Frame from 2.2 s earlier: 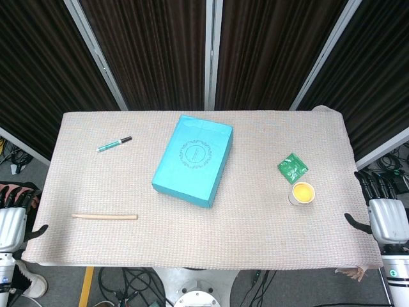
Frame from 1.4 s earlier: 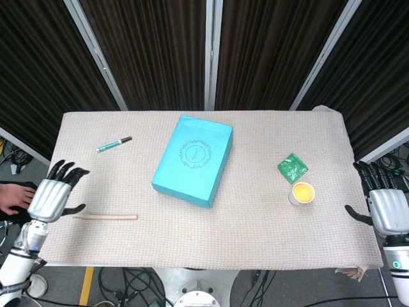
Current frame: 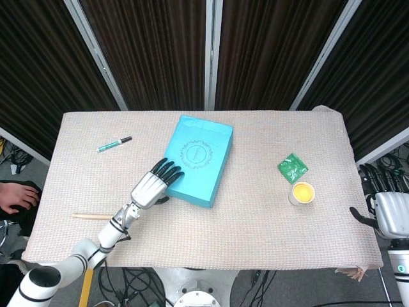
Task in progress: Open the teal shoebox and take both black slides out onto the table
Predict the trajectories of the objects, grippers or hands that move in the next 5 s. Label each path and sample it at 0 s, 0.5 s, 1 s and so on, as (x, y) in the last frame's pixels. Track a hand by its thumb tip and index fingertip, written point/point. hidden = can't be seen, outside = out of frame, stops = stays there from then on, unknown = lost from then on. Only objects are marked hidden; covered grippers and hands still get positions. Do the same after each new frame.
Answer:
teal shoebox: (194, 161) (197, 160) (197, 159) (194, 158) (191, 154) (178, 143) (162, 130) (154, 130) (151, 134) stops
black slide sandal: hidden hidden hidden hidden hidden hidden (196, 153) (187, 157) (181, 156) (173, 153) (173, 153)
black slide sandal: hidden hidden hidden hidden hidden hidden (178, 146) (168, 150) (164, 149) (161, 145) (161, 145)
left robot hand: (169, 198)/(184, 173) (174, 197)/(186, 171) (174, 193)/(184, 172) (173, 190)/(179, 172) (168, 184)/(168, 164) (153, 169)/(148, 153) (135, 152)/(125, 141) (128, 151)/(114, 148) (130, 162)/(117, 155) (125, 164)/(117, 148) (139, 166)/(135, 135)

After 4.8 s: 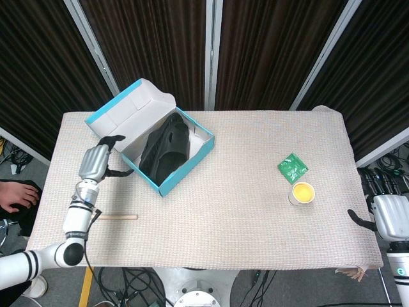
black slide sandal: (173, 153) (173, 153) (173, 153) (173, 153) (173, 153) (172, 153) (171, 151) (165, 144) (177, 160) (198, 196) (197, 204)
left robot hand: (133, 170)/(125, 137) (152, 159)/(153, 132) (165, 156)/(170, 127) (174, 154)/(181, 128) (177, 155)/(185, 133) (178, 155)/(185, 135) (175, 152)/(181, 133) (166, 138)/(170, 122) (177, 151)/(182, 135) (202, 182)/(209, 168) (203, 200)/(217, 169)
right robot hand: (348, 210)/(358, 168) (351, 210)/(362, 168) (352, 210)/(362, 168) (354, 210)/(365, 168) (356, 211)/(367, 169) (356, 211)/(368, 169) (355, 211)/(367, 169) (354, 210)/(365, 169) (353, 210)/(363, 168) (353, 211)/(365, 169) (355, 212)/(366, 171)

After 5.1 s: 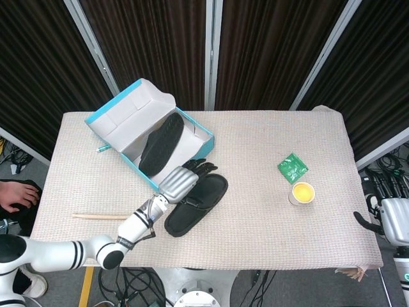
black slide sandal: (161, 145) (161, 145) (161, 145) (163, 145) (167, 147) (168, 149) (167, 148) (165, 148) (164, 151) stops
left robot hand: (201, 203)/(217, 168) (177, 161)/(171, 131) (163, 153)/(160, 126) (161, 155)/(161, 130) (176, 160)/(174, 132) (178, 161)/(177, 134) (174, 160)/(174, 130) (169, 161)/(171, 131) (164, 164)/(165, 135) (166, 164)/(168, 135) (167, 158)/(171, 135)

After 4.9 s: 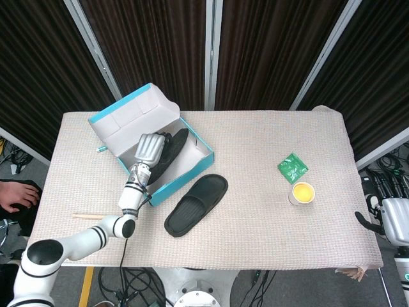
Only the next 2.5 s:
black slide sandal: (164, 155) (166, 146) (180, 143) (210, 176) (219, 171) (219, 171)
left robot hand: (167, 160)/(171, 137) (166, 152)/(171, 128) (178, 150)/(185, 124) (211, 181)/(220, 160) (207, 178)/(217, 139) (114, 164)/(107, 125)

